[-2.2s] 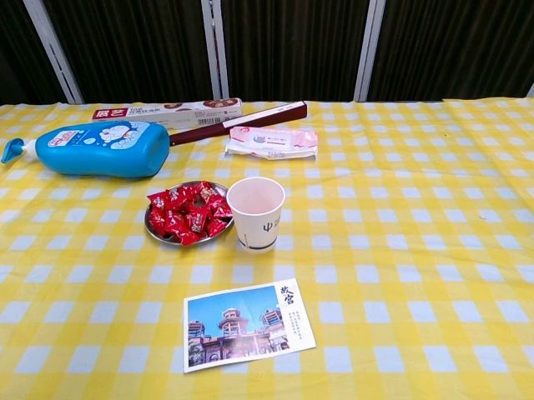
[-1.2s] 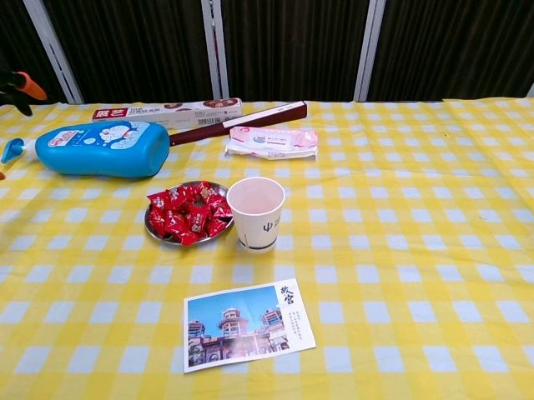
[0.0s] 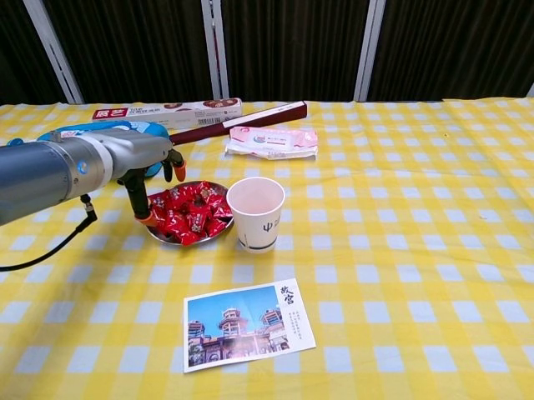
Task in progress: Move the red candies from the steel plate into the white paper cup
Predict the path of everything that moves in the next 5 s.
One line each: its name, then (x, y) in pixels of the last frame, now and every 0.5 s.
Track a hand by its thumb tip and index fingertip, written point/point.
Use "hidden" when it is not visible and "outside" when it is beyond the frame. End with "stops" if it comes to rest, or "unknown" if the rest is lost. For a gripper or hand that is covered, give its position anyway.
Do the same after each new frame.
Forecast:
red wrapped candy: (178, 199) (178, 204) (182, 207) (184, 201) (180, 165) (234, 164) (256, 205) (259, 213) stops
red wrapped candy: (158, 220) (158, 220) (155, 223) (164, 219) (165, 219) (165, 219) (165, 219) (165, 219) (165, 219) (165, 219) (172, 218)
red wrapped candy: (174, 222) (179, 219) (184, 217) (185, 211) stops
red wrapped candy: (159, 202) (161, 204) (146, 207) (149, 206) (149, 206) (149, 206) (149, 206) (149, 206) (149, 206) (151, 207) (154, 210)
five-fingered robot hand: (157, 224)/(182, 181) (170, 227)/(189, 193) (174, 218)/(179, 204) (174, 200)/(176, 191) (170, 162)/(171, 156) (224, 159)/(224, 153) (245, 185)/(251, 170) (213, 177)/(225, 152) (169, 190)/(186, 160) (147, 225)/(162, 201) (162, 226)/(165, 215)

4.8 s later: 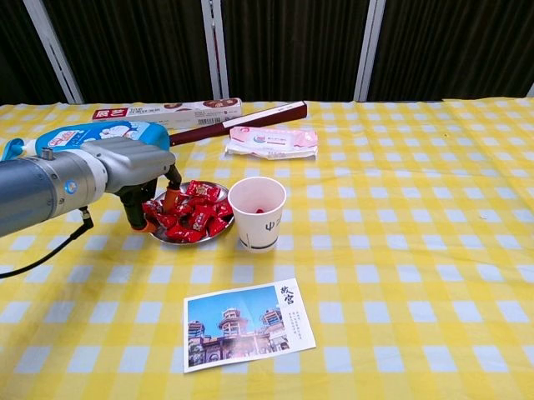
red wrapped candy: (165, 219) (180, 198) (212, 167) (253, 174) (262, 203) (266, 215) stops
red wrapped candy: (200, 217) (200, 217) (200, 217) (200, 217) (200, 217) (200, 217) (201, 216) (202, 209) (195, 185) (215, 162) (258, 190)
red wrapped candy: (185, 234) (185, 234) (185, 234) (185, 234) (185, 234) (185, 234) (189, 233) (202, 228) stops
five-fingered robot hand: (156, 229)/(166, 211) (169, 206)/(168, 199) (201, 175)/(199, 169) (233, 170)/(234, 158) (221, 169)/(231, 144) (183, 193)/(200, 159) (181, 228)/(196, 199) (198, 226)/(207, 201) (192, 194)/(193, 179) (214, 170)/(213, 158) (255, 195)/(258, 179)

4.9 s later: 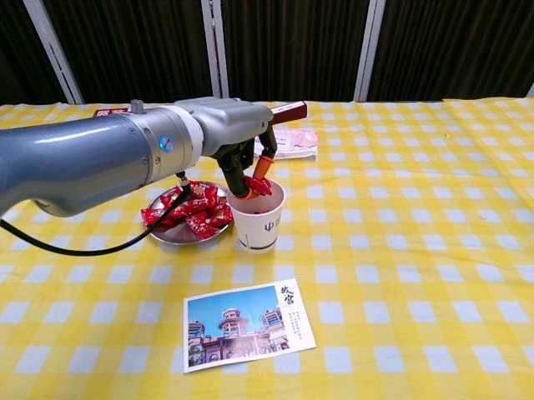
red wrapped candy: (258, 186) (260, 208) stops
red wrapped candy: (200, 226) (200, 226) (200, 226) (200, 226) (200, 227) (203, 220) (224, 175) (255, 189) (266, 201) stops
five-fingered robot hand: (255, 193)/(256, 180) (256, 204)/(268, 177) (209, 212)/(225, 186) (182, 222)/(200, 198) (190, 235)/(202, 214) (199, 228)/(197, 214) (220, 183)/(216, 170) (251, 193)/(253, 176) (243, 178)/(254, 152) (186, 181)/(201, 151) (155, 221)/(169, 195)

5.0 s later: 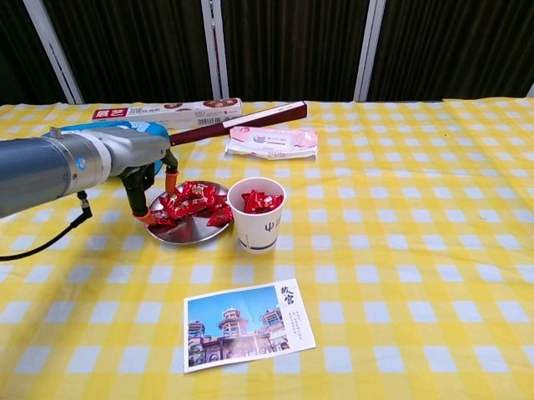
red wrapped candy: (189, 208) (190, 209) (192, 198) (230, 170) (259, 180) (255, 198) stops
red wrapped candy: (207, 202) (207, 202) (206, 205) (206, 206) (206, 206) (206, 206) (206, 206) (206, 206) (209, 204) (202, 183) (229, 160)
five-fingered robot hand: (155, 221)/(169, 195) (181, 222)/(189, 203) (184, 207)/(193, 191) (225, 179)/(233, 164) (255, 188)/(262, 174) (254, 181)/(268, 146) (192, 182)/(205, 151) (183, 207)/(193, 184) (198, 214)/(200, 202) (194, 195)/(194, 184) (222, 173)/(222, 162)

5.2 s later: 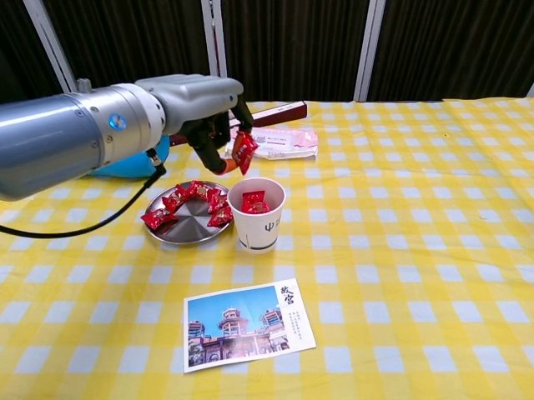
red wrapped candy: (244, 152) (265, 189) (265, 191) (265, 191) (265, 191) (265, 191) (265, 191) (265, 191) (265, 192) (262, 198) (263, 199)
red wrapped candy: (220, 217) (220, 217) (220, 217) (220, 217) (220, 217) (222, 214) (218, 201) (221, 174) (261, 148) (271, 184) (275, 189)
red wrapped candy: (158, 218) (158, 218) (158, 218) (158, 218) (158, 218) (166, 204) stops
five-fingered robot hand: (237, 164)/(237, 154) (251, 187)/(259, 169) (226, 177)/(240, 147) (195, 185)/(208, 156) (201, 224)/(216, 194) (218, 225)/(229, 198) (219, 218)/(223, 200) (222, 191)/(225, 175) (266, 169)/(267, 152) (271, 204)/(276, 186) (266, 204)/(278, 177)

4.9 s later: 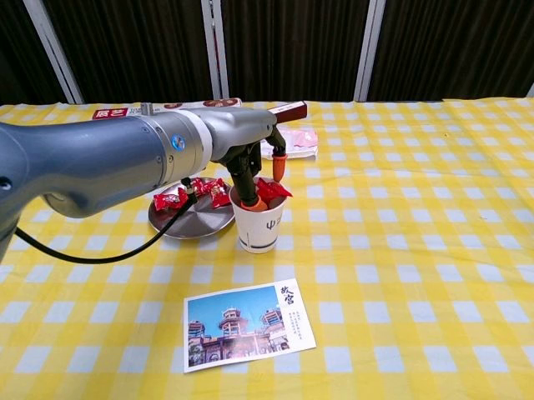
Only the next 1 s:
five-fingered robot hand: (267, 208)/(278, 182) (262, 190)/(276, 157) (167, 120)/(186, 69)

